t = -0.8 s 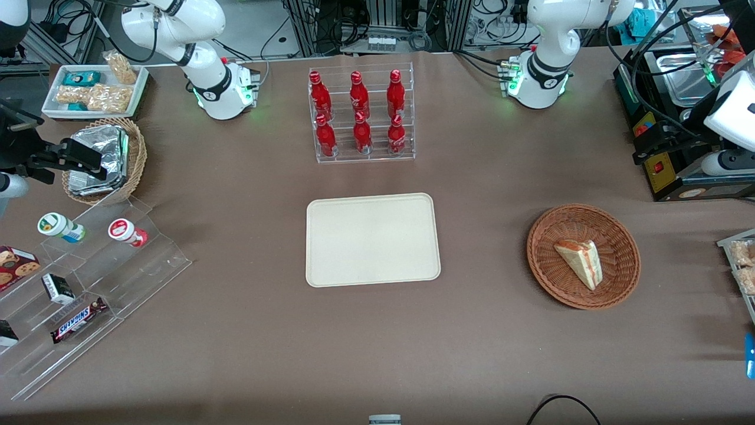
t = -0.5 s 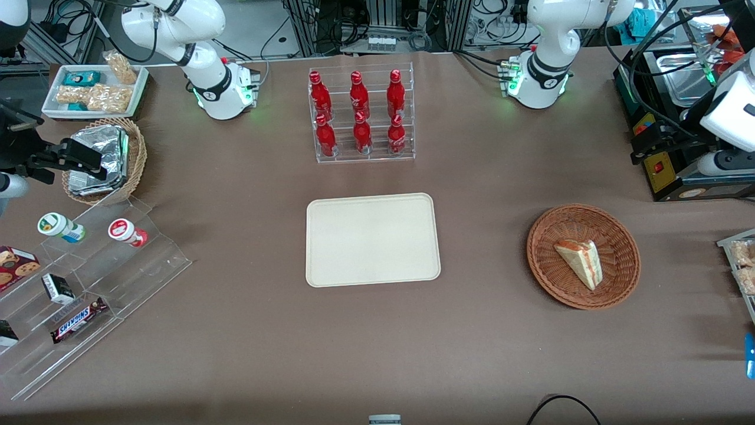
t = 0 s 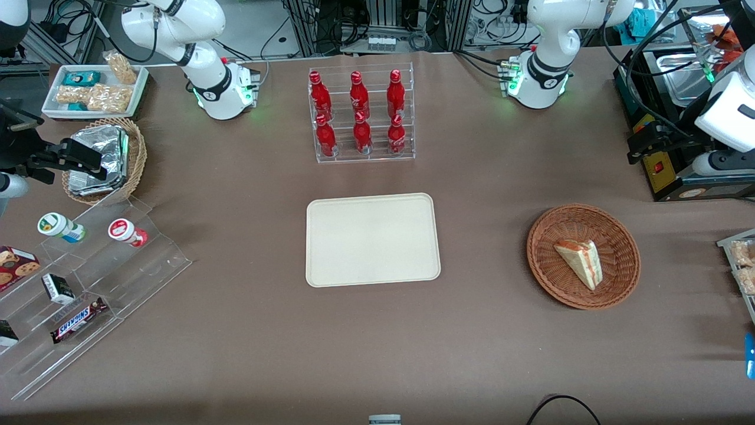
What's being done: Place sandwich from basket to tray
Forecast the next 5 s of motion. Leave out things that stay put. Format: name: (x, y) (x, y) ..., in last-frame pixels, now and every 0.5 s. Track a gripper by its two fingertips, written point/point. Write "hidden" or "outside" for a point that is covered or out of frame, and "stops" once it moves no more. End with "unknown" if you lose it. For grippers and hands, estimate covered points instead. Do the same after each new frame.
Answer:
triangular sandwich: (580, 262) (580, 262) (580, 262) (580, 262) (580, 262) (580, 262) (566, 259) (538, 255) (454, 251) (410, 246) (369, 241)
gripper: (631, 160)/(681, 157) (629, 160)/(680, 157) (605, 182)/(649, 179) (575, 221)/(611, 217) (575, 244)/(603, 229) (575, 258)/(598, 240) (576, 257)/(584, 250) (540, 245)/(545, 243) (451, 236)/(456, 235) (385, 234)/(390, 233) (365, 227)/(370, 227)

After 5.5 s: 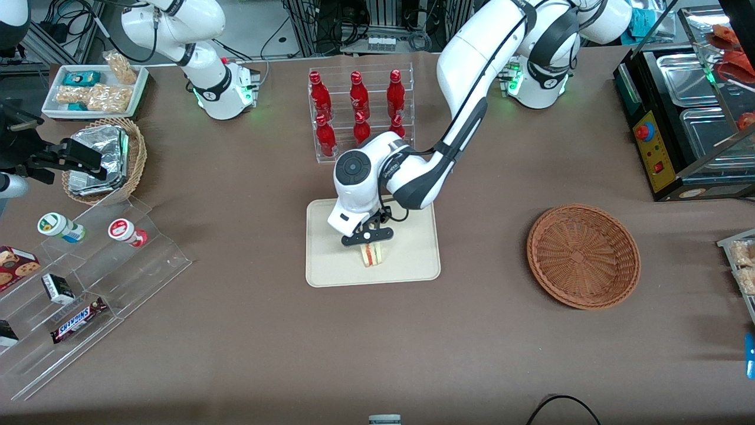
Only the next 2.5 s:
gripper: (360, 229)/(374, 226) (355, 227)/(389, 220) (427, 231)/(463, 223) (494, 218)/(532, 213) (545, 188)/(587, 187) (602, 172)/(648, 172)

